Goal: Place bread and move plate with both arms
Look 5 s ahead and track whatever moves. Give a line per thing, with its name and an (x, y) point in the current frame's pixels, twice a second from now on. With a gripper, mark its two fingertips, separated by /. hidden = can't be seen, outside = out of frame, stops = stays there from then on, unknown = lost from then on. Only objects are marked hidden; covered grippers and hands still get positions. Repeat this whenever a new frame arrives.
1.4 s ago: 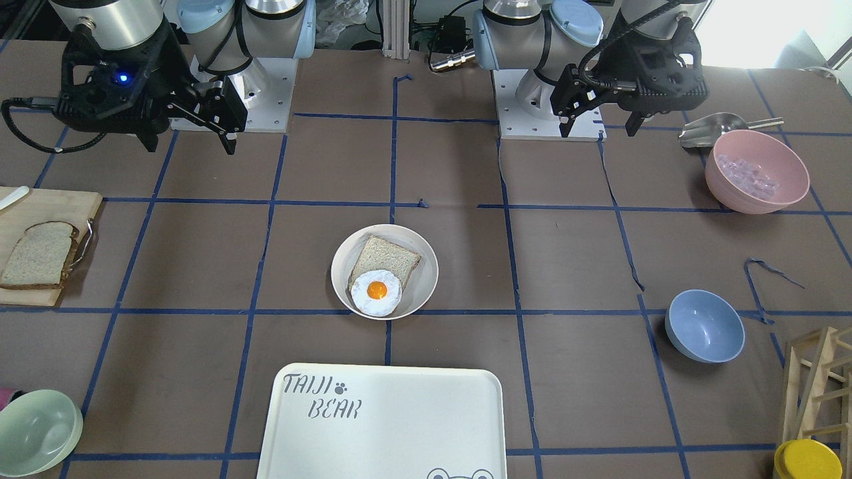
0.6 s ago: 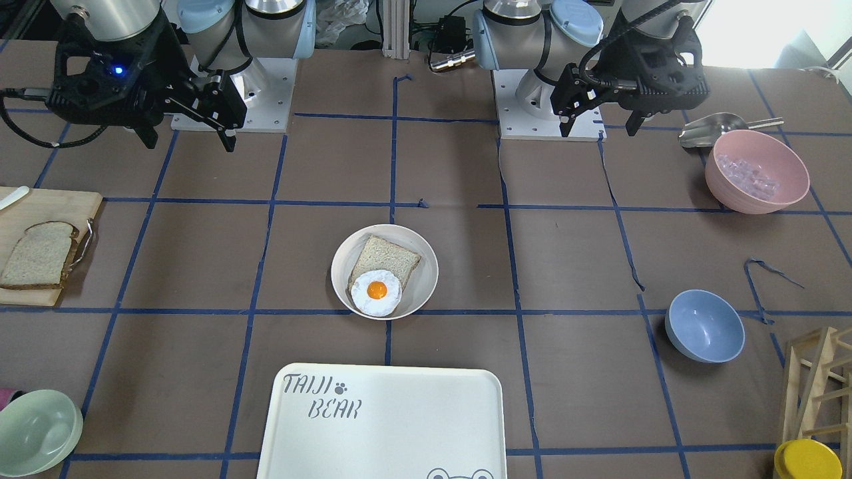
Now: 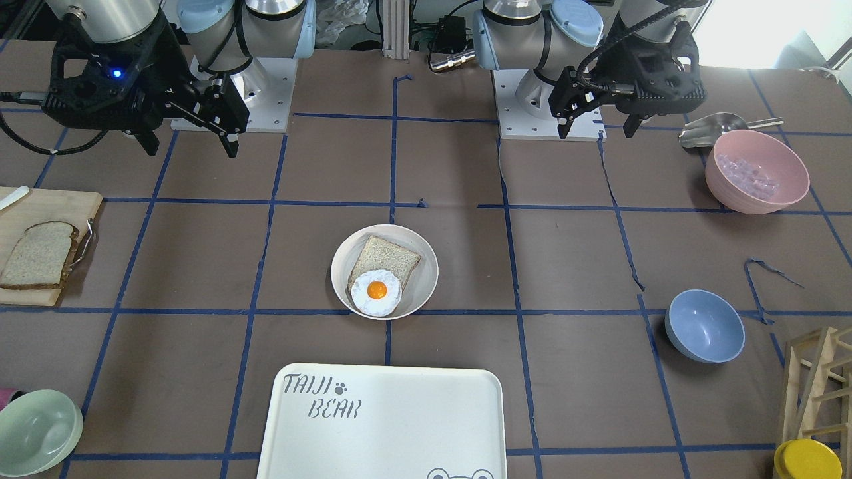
robot's left gripper: (623, 134)/(563, 135) (623, 139)/(563, 140) (623, 142)/(563, 142) (613, 155)/(554, 155) (563, 206)/(508, 201) (578, 188)/(521, 185) (595, 165)/(535, 163) (600, 165)/(539, 163) stops
robot's right gripper: (233, 150)/(161, 148) (228, 150)/(155, 147) (179, 173)/(107, 164) (87, 212)/(20, 207) (24, 235)/outside (13, 247)/outside (19, 252)/outside (27, 252)/(14, 253) (22, 252)/(9, 252) (21, 254)/(9, 254) (24, 254)/(18, 254)

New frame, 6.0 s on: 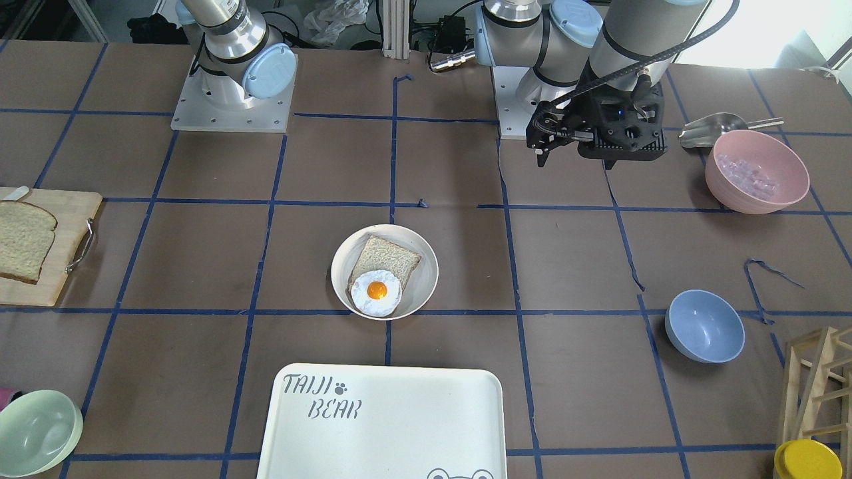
brown-crusted bread slice: (21, 241) (161, 247) (300, 253) (350, 257) (365, 262) (380, 267) stops
robot's left gripper: (603, 165)/(542, 162) (603, 163)/(542, 160) (612, 165)/(551, 164) (616, 165)/(555, 165) (617, 165)/(556, 165) (616, 165)/(555, 165) (615, 165)/(555, 165) (614, 171)/(554, 172) (592, 193)/(534, 193) (524, 225)/(472, 219) (493, 244)/(448, 241)
robot's right gripper: outside (56, 223)/(54, 223) (272, 232)/(270, 232) (355, 251)/(354, 251) (364, 247)/(363, 247) (365, 248)/(364, 248) (360, 261)/(342, 261) (314, 256)/(260, 252) (263, 181)/(194, 179) (256, 172)/(185, 179) (251, 179)/(178, 187)

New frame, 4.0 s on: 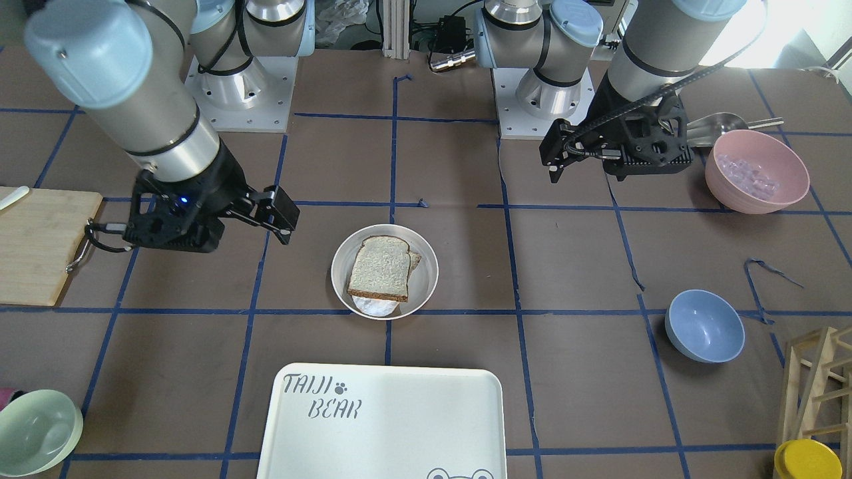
brown-crusted bread slice: (381, 267) (381, 267) (381, 267) (381, 267) (381, 267) (381, 267) (380, 269) (379, 276) (377, 281) (375, 289) (371, 339)
round white plate: (385, 271) (385, 271) (385, 271) (385, 271) (385, 271) (385, 271) (385, 273) (384, 279) (383, 284) (382, 292) (379, 341)
pale bread slice: (385, 265) (385, 265) (385, 265) (385, 265) (385, 265) (385, 265) (384, 267) (383, 272) (382, 277) (380, 285) (377, 334)
fried egg: (377, 291) (377, 291) (377, 291) (377, 291) (377, 291) (377, 291) (377, 294) (378, 302) (378, 309) (376, 318) (373, 373)
robot's left gripper: (592, 193)/(534, 193) (524, 225)/(472, 219) (493, 244)/(448, 241) (469, 256)/(436, 254) (460, 266)/(428, 265) (453, 273)/(422, 271) (439, 274)/(433, 274) (435, 277)/(432, 277) (434, 274)/(432, 274) (439, 282)/(436, 283) (445, 318)/(442, 318)
robot's right gripper: (263, 181)/(194, 179) (256, 172)/(185, 179) (251, 179)/(178, 187) (249, 180)/(176, 187) (219, 179)/(143, 182) (211, 180)/(134, 181) (217, 177)/(141, 179) stops

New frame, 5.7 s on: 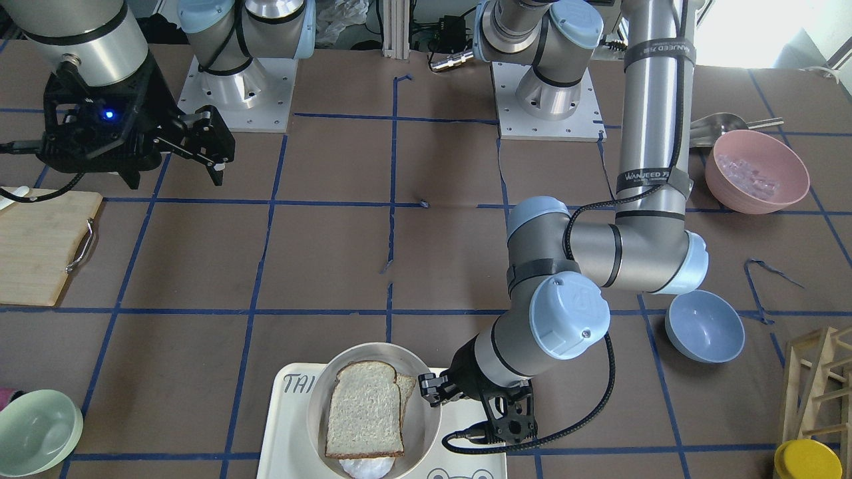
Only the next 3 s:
brown-crusted bread slice: (365, 410) (366, 419) (367, 428) (367, 436) stops
round white plate: (374, 411) (374, 419) (373, 427) stops
pale bread slice: (373, 404) (373, 413) (374, 421) (374, 428) stops
robot's left gripper: (435, 398)/(433, 398) (435, 426)/(433, 427) (434, 430)/(430, 430) (459, 417)/(419, 421) (519, 357)/(465, 362) (580, 287)/(523, 292) (596, 227)/(537, 232)

